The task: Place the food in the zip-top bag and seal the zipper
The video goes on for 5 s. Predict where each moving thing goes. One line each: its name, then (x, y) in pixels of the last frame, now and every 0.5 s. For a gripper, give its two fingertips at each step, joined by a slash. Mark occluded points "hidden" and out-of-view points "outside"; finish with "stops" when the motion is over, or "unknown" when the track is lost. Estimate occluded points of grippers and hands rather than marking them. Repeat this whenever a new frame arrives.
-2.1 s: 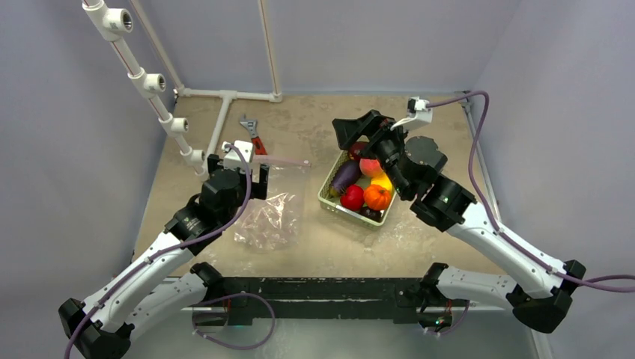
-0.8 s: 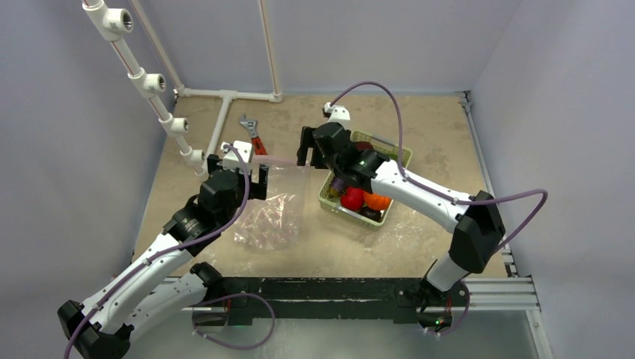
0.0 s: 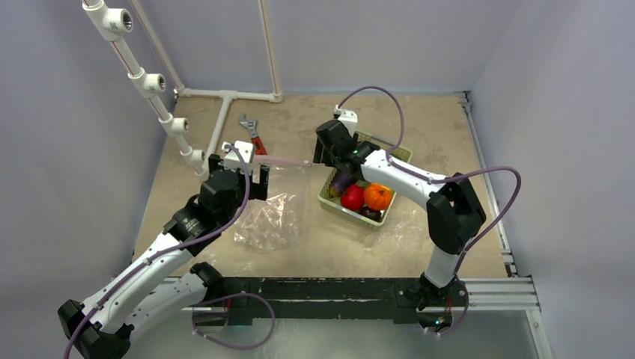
light green basket: (364, 178) (364, 178) (367, 176) (374, 172) (377, 176) stops
purple eggplant: (343, 181) (343, 181) (345, 181) (352, 181) (356, 185) stops
red tomato: (352, 197) (353, 198) (358, 197) (371, 195) (374, 201) stops
yellow bell pepper: (383, 181) (383, 181) hidden hidden (395, 171) hidden hidden (392, 176) stops
green-orange mango: (387, 161) (387, 161) (385, 157) (380, 149) (382, 153) stops
dark purple plum: (370, 213) (370, 213) (377, 208) (393, 198) (397, 203) (398, 205) (398, 205) (398, 205) hidden hidden hidden
robot's right gripper: (320, 154)/(339, 157) (327, 161)/(342, 163) (333, 163)/(337, 164) (341, 166)/(341, 166) (343, 176)/(345, 176) (330, 158)/(345, 159) (297, 164)/(319, 163) (289, 179)/(313, 182) (284, 190)/(306, 196) (282, 189)/(299, 195) (289, 194)/(290, 194)

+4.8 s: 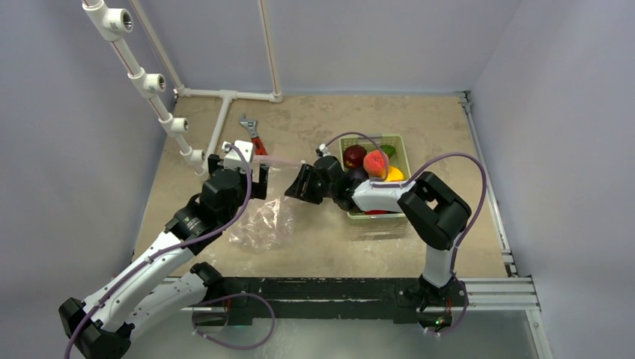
clear zip-top bag: (268, 203) (267, 203) (278, 192) (291, 180) (302, 173) (306, 178) (295, 201) (314, 220) (314, 224) (310, 214) (308, 205)
robot's left gripper: (232, 166)/(263, 173) (232, 166)/(263, 173) (232, 167)/(263, 173) (231, 156)/(262, 161) (231, 127)/(263, 133) (237, 128)/(265, 137) (232, 142)/(257, 155) (233, 169)/(252, 187) (239, 197)/(254, 218) (240, 214)/(252, 235) (247, 215)/(258, 235)
robot's right gripper: (286, 193)/(295, 197) (289, 193)/(289, 193) (291, 176)/(291, 176) (301, 167)/(301, 167) (308, 168)/(308, 168) (320, 182)/(320, 182) (328, 199)/(328, 199) (333, 206)/(333, 206) (333, 202)/(333, 202) (330, 189)/(330, 189) (329, 180)/(329, 180)

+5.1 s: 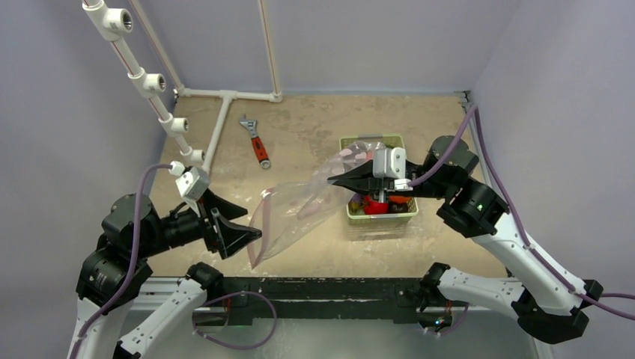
clear zip-top bag: (308, 202) (297, 202) (280, 201) (263, 178) (246, 161) (241, 159) (240, 161) (240, 164) (238, 169) (236, 177) (236, 185)
robot's left gripper: (250, 212)/(261, 231) (264, 209)/(267, 213) (258, 199)/(258, 199) (239, 176)/(239, 176) (226, 160)/(226, 160) (221, 155)/(221, 155) (223, 159)/(223, 159) (222, 159)/(222, 159) (223, 163)/(226, 162) (224, 163)/(225, 163) (225, 168)/(225, 168)
robot's right gripper: (328, 179)/(328, 179) (324, 180)/(324, 180) (317, 176)/(318, 171) (319, 169)/(330, 144) (300, 166)/(308, 147) (254, 152)/(269, 140) (226, 157)/(246, 149) (237, 157)/(248, 154) (245, 162)/(245, 162) (247, 164)/(247, 164) (264, 181)/(264, 181)

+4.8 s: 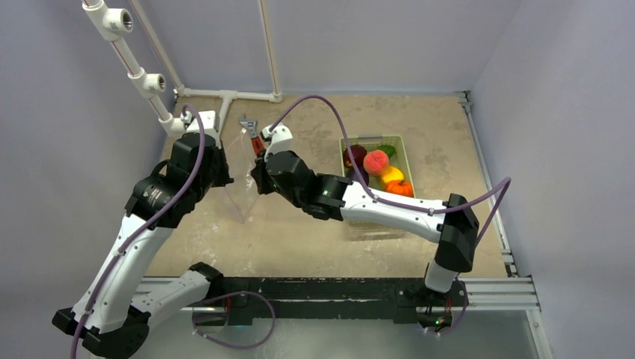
clear zip-top bag: (234, 181) (238, 190) (240, 197) (246, 199) (251, 197) stops
robot's left gripper: (226, 166)/(226, 166) (225, 164)/(225, 164) (233, 169)/(233, 169) (242, 182)/(242, 182) (246, 183)/(246, 183) (249, 182)/(249, 182) stops
robot's right gripper: (252, 171)/(252, 171) (278, 182)/(278, 182) (278, 187)/(278, 187) (282, 187)/(282, 187) (278, 181)/(286, 180) (293, 165)/(311, 163) (332, 147)/(360, 150) (359, 145)/(388, 150) (362, 157)/(389, 159) (366, 157)/(392, 160) (366, 155)/(389, 158)

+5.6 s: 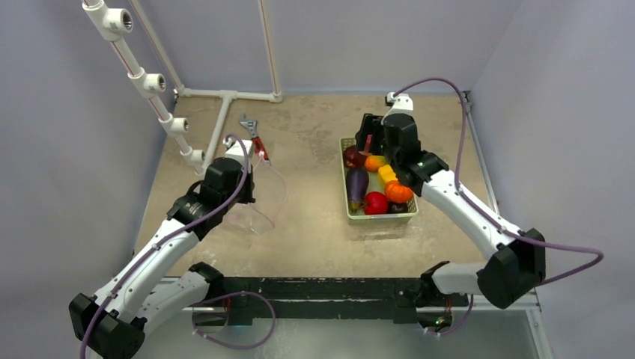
pink-orange peach: (373, 140) (330, 160) (292, 177) (277, 186) (262, 196) (250, 203) stops
robot's right gripper: (359, 134)/(382, 136) (324, 143)/(343, 135) (278, 181)/(295, 168) (260, 189)/(277, 176) (257, 188)/(280, 173) (273, 167)/(300, 155) (312, 161)/(342, 160) (343, 174)/(372, 184) (376, 161)/(402, 178) (385, 165)/(410, 184) (382, 180)/(407, 196)

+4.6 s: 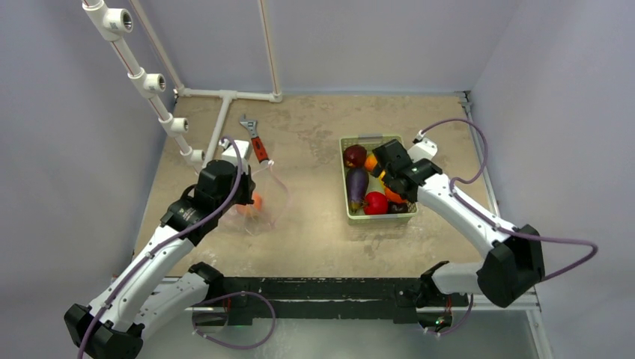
small orange pumpkin: (398, 190) hidden hidden hidden hidden (375, 151) (343, 144) (296, 175) (270, 195) (259, 198) (242, 210)
robot's right gripper: (383, 172)/(407, 190) (382, 182)/(406, 198) (383, 185)/(405, 201) (386, 179)/(407, 194) (385, 171)/(405, 186) (369, 153)/(392, 164) (333, 143)/(356, 144) (280, 188)/(300, 180) (259, 203)/(279, 194) (252, 203)/(275, 193) (255, 193)/(279, 184)

